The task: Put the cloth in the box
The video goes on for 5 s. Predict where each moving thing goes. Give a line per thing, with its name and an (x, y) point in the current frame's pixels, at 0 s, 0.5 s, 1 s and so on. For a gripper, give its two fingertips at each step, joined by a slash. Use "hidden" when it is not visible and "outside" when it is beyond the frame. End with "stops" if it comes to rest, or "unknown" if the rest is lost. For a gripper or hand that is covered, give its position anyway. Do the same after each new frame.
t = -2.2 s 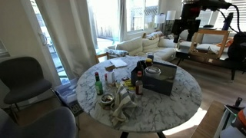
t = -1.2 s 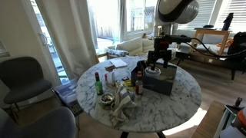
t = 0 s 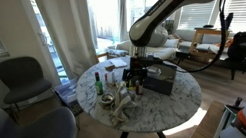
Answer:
striped cloth: (123, 105) (123, 105) (123, 105) (123, 107) (123, 107) (125, 108) (128, 99) (127, 90) (130, 58) (132, 34) (165, 21)
gripper: (140, 85)/(128, 87) (137, 83)/(125, 84) (130, 91)/(118, 92) (129, 96)/(120, 97) (125, 97)/(124, 97) (130, 92)/(129, 92) (131, 82)/(130, 83) (129, 66)/(128, 66) (132, 27)/(131, 27) outside outside

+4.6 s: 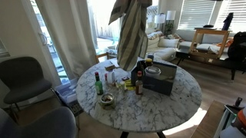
striped cloth: (132, 30) (169, 20) (152, 20) (158, 24) (167, 29) (172, 30) (169, 39) (170, 48) (171, 54) (169, 60) (167, 66)
gripper: outside outside outside outside (178, 0)/outside outside (176, 14)/(175, 14) (173, 23)/(173, 23) (176, 30)/(175, 30) (177, 36)/(176, 36) (174, 39)/(173, 39)

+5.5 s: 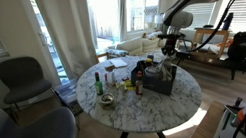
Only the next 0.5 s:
gripper: (167, 61)/(166, 61) (170, 65)/(170, 65)

